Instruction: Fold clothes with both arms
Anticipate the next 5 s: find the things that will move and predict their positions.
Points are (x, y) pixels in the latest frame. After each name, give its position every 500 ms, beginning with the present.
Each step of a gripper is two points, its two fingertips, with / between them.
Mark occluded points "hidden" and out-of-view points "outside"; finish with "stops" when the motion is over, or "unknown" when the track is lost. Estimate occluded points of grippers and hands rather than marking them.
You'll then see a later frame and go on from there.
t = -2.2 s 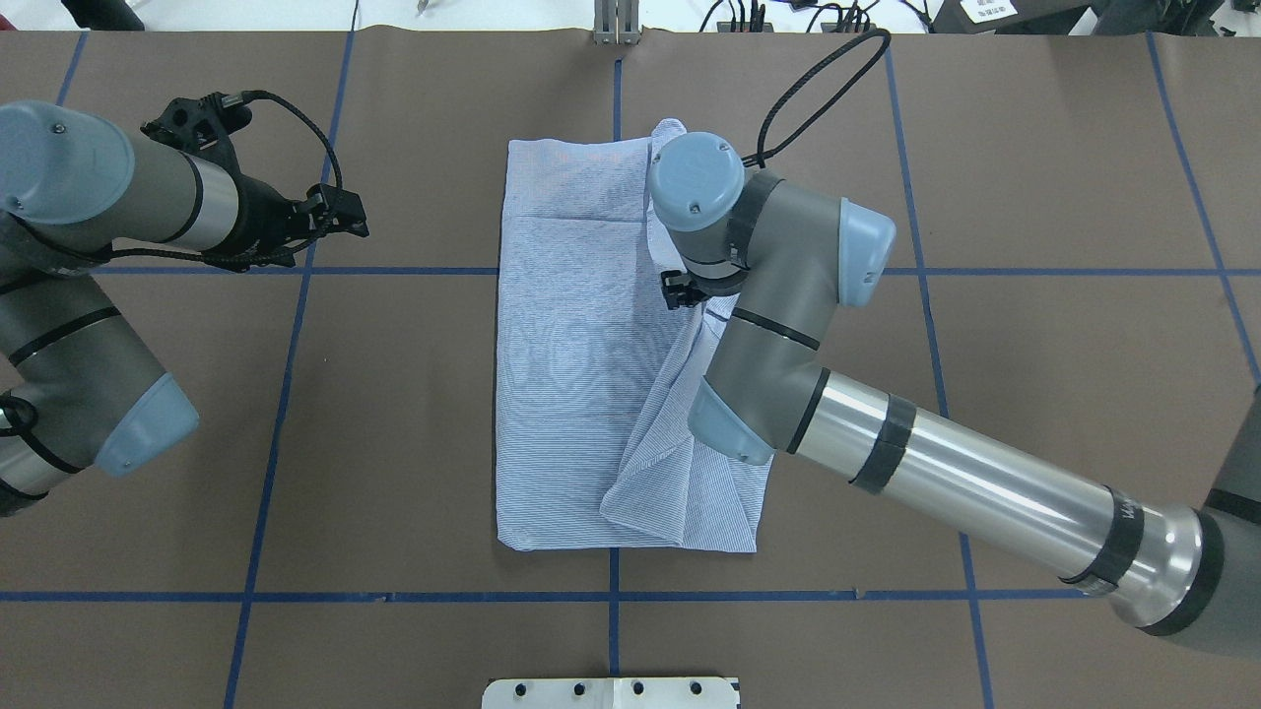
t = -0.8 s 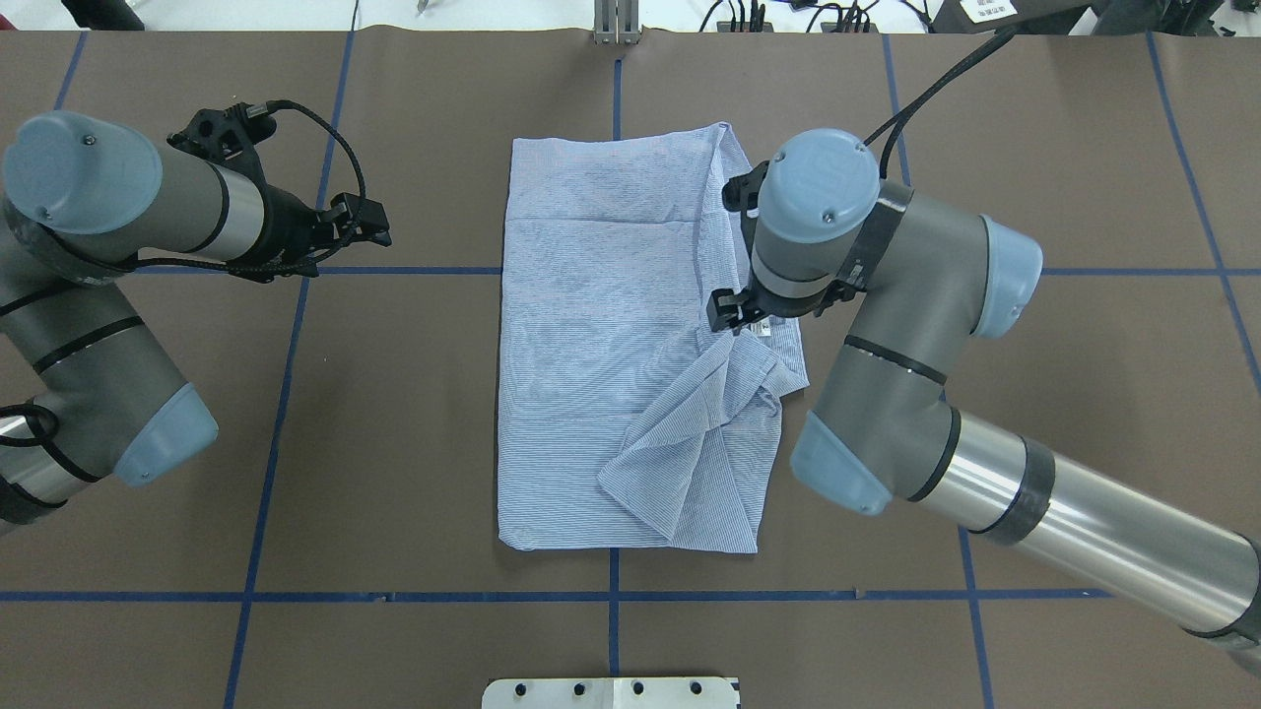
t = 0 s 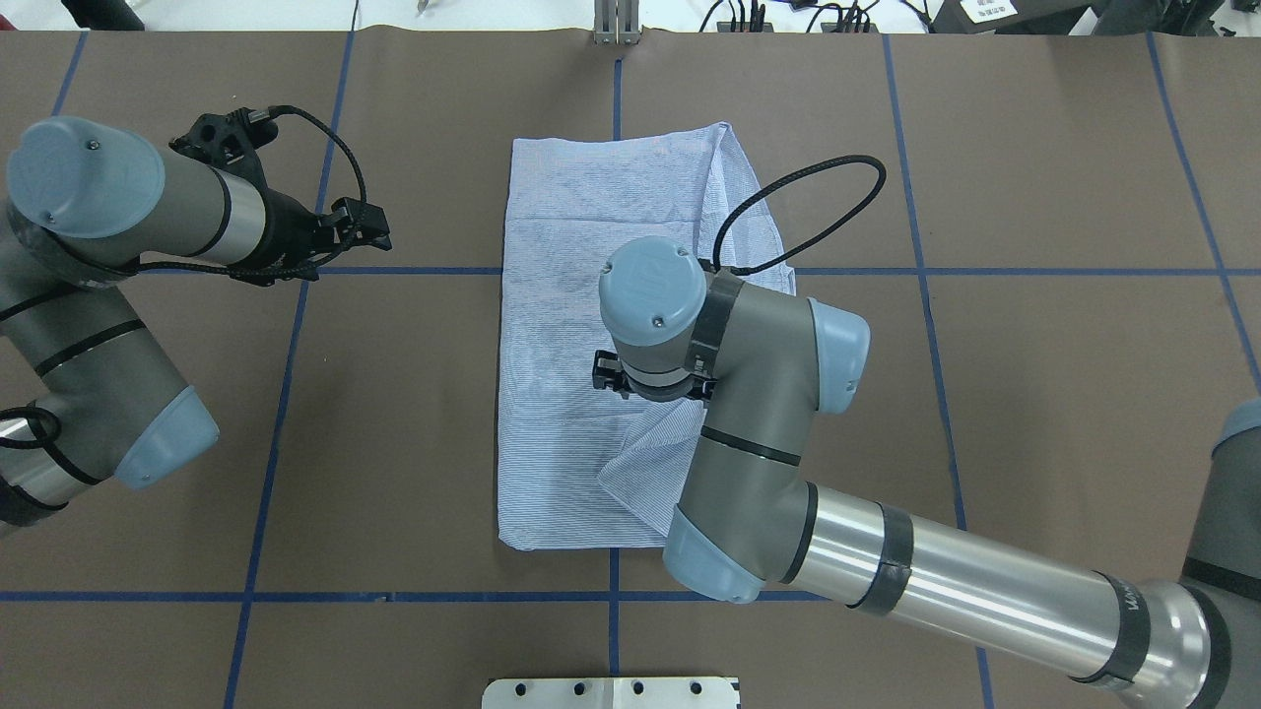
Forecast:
robot's right gripper: (627, 393)/(700, 401) (629, 418)/(700, 427) (641, 426)/(712, 435) (670, 433)/(741, 441) (740, 452)/(814, 460) (786, 477)/(864, 482) (750, 429)/(829, 426) (727, 411)/(800, 401) (745, 403)/(816, 394) (777, 368)/(849, 360) (795, 347)/(867, 342)

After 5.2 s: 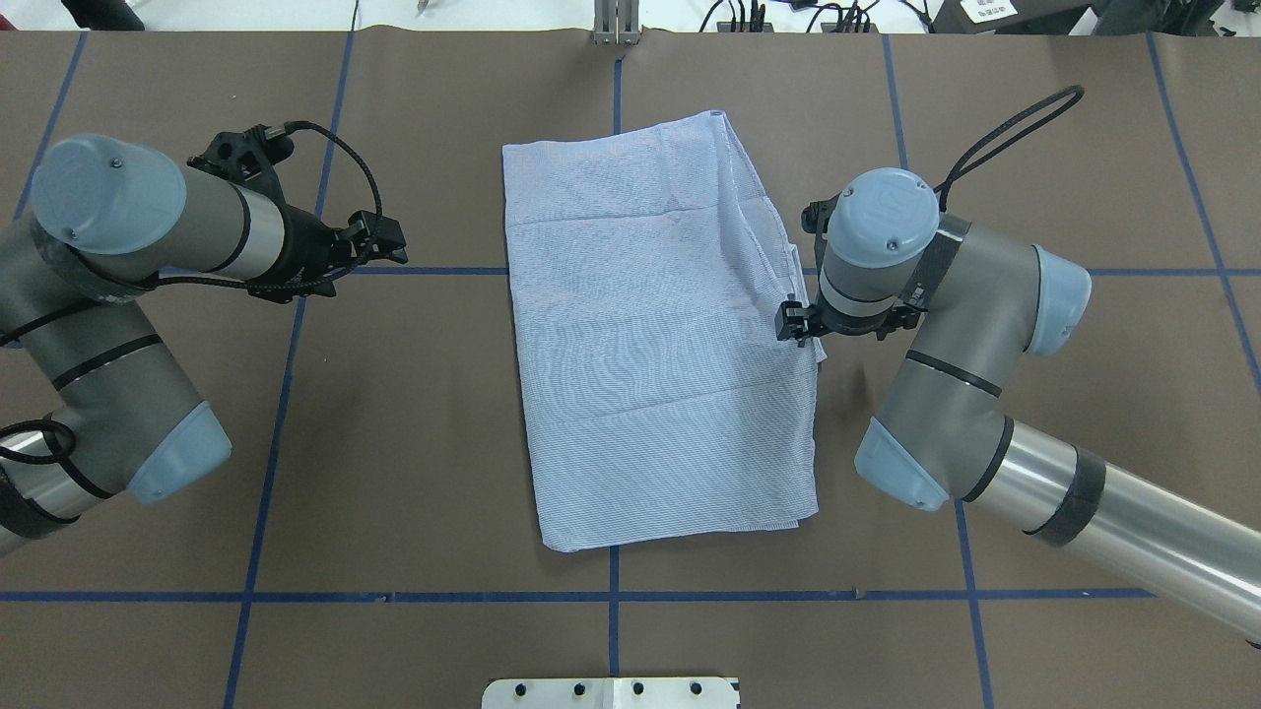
robot's left gripper: (335, 285)/(401, 256) (341, 280)/(407, 250) (381, 318)/(446, 287) (460, 436)/(524, 393) (509, 521)/(572, 473) (529, 548)/(588, 500) (535, 543)/(586, 502) (550, 535)/(580, 511) (563, 523)/(564, 523) (551, 509)/(551, 509) (546, 503)/(547, 503)
robot's right gripper: (802, 340)/(874, 334) (800, 285)/(872, 277) (763, 276)/(835, 271) (760, 295)/(836, 297) (764, 300)/(841, 304) (765, 302)/(842, 306) (766, 303)/(843, 307) (766, 304)/(843, 308) (766, 305)/(844, 312) (724, 347)/(802, 369) (698, 414)/(772, 447)

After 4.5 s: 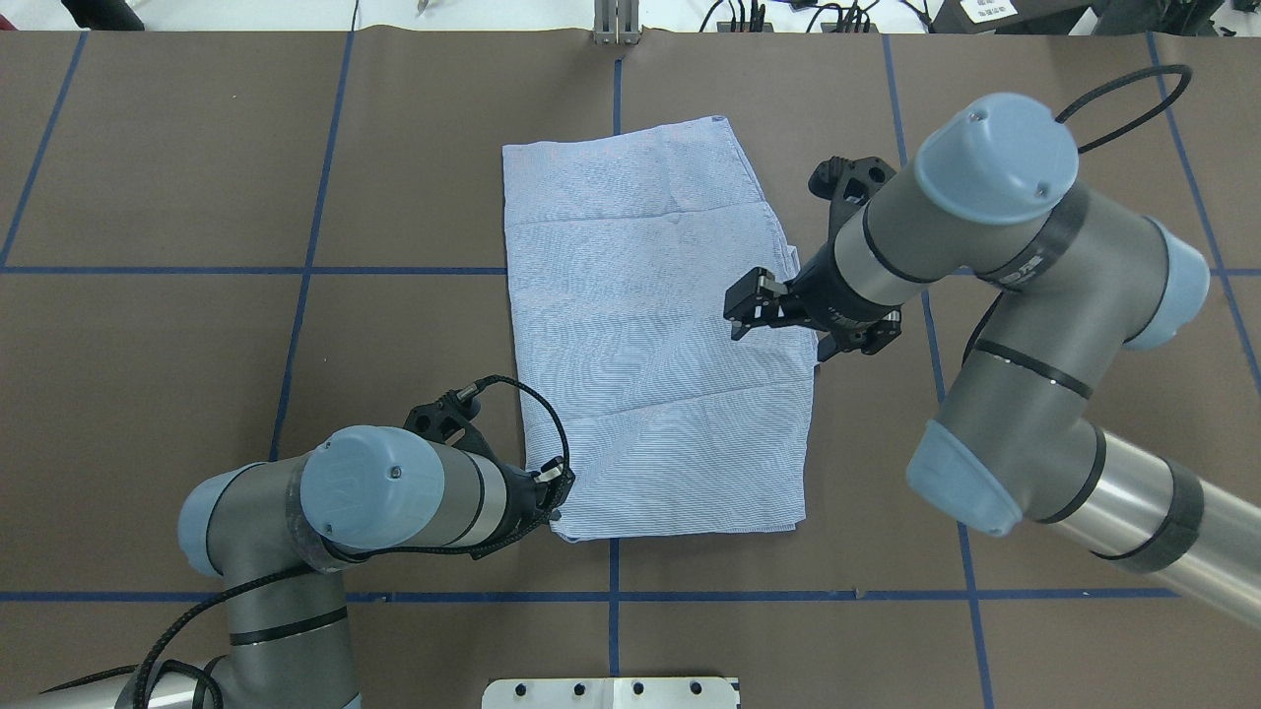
robot's right gripper: (724, 347)/(802, 368) (698, 414)/(772, 446) (710, 466)/(785, 496) (727, 489)/(801, 518) (751, 502)/(824, 530) (749, 507)/(822, 534) (751, 517)/(824, 543) (750, 520)/(819, 545) (749, 521)/(815, 545) (760, 527)/(799, 541) (773, 532)/(780, 534)

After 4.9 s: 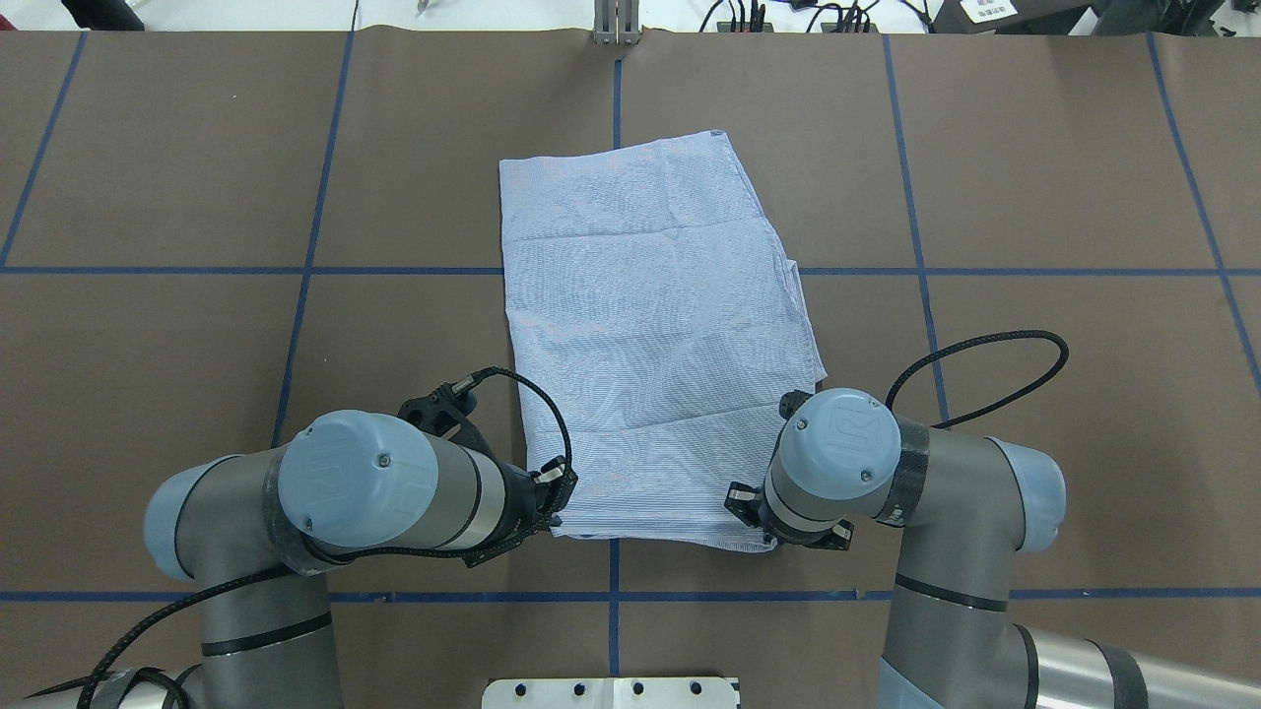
light blue striped shirt: (658, 349) (659, 355) (660, 363) (664, 392) (668, 421) (663, 454) (644, 494) (634, 504) (633, 478) (633, 452) (633, 437)
robot's left gripper: (551, 517)/(552, 517) (551, 517)/(552, 517) (545, 526)/(546, 526) (538, 574)/(539, 574) (533, 616)/(534, 615) (520, 602)/(521, 601) (497, 652)/(498, 651) (490, 626)/(491, 625) (468, 490)/(469, 489) (482, 412)/(483, 411) (495, 359)/(496, 359)
robot's right gripper: (769, 531)/(783, 536) (775, 524)/(779, 526) (773, 541)/(777, 542) (779, 595)/(784, 597) (790, 625)/(795, 627) (810, 567)/(815, 569) (788, 639)/(793, 642) (756, 579)/(761, 582) (740, 444)/(745, 447) (726, 392)/(730, 395) (708, 352)/(712, 354)

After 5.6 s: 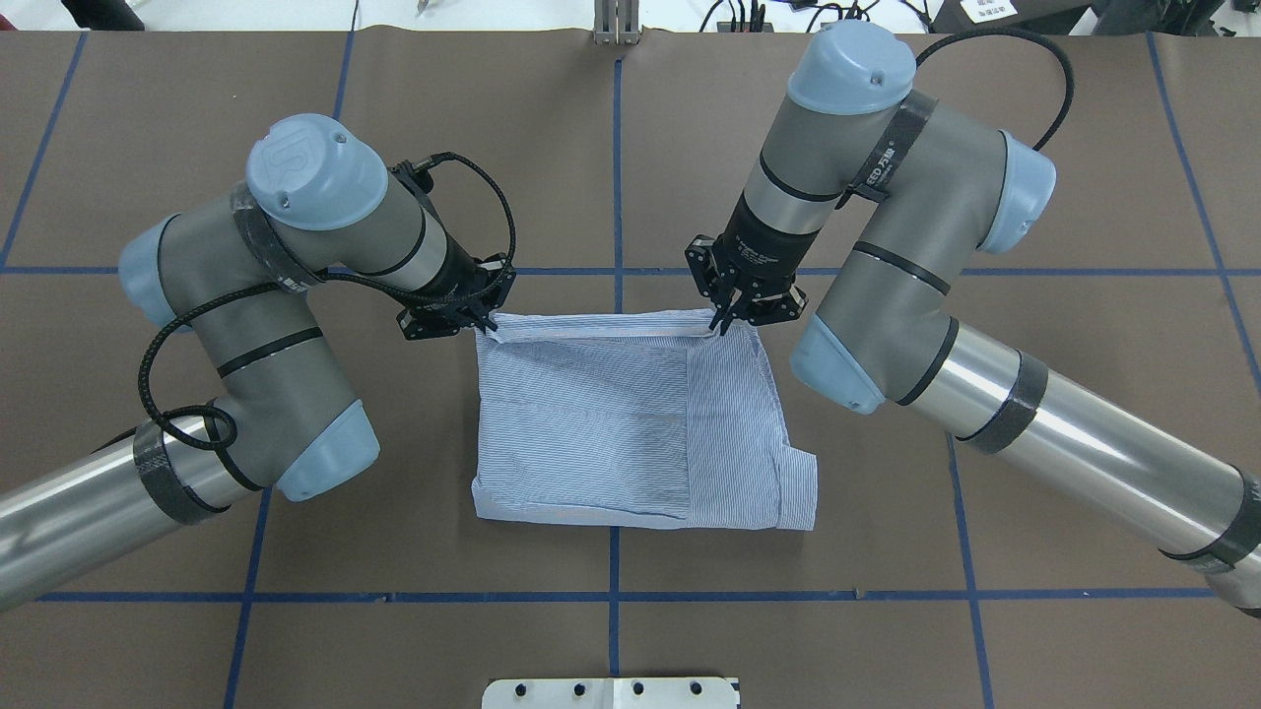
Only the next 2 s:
robot's left gripper: (488, 324)/(489, 324) (490, 318)/(492, 317) (424, 281)/(476, 248) (309, 272)/(387, 237) (126, 220)/(217, 211)
robot's right gripper: (716, 327)/(720, 329) (699, 313)/(705, 317) (699, 260)/(741, 286) (681, 229)/(753, 266) (810, 166)/(889, 180)

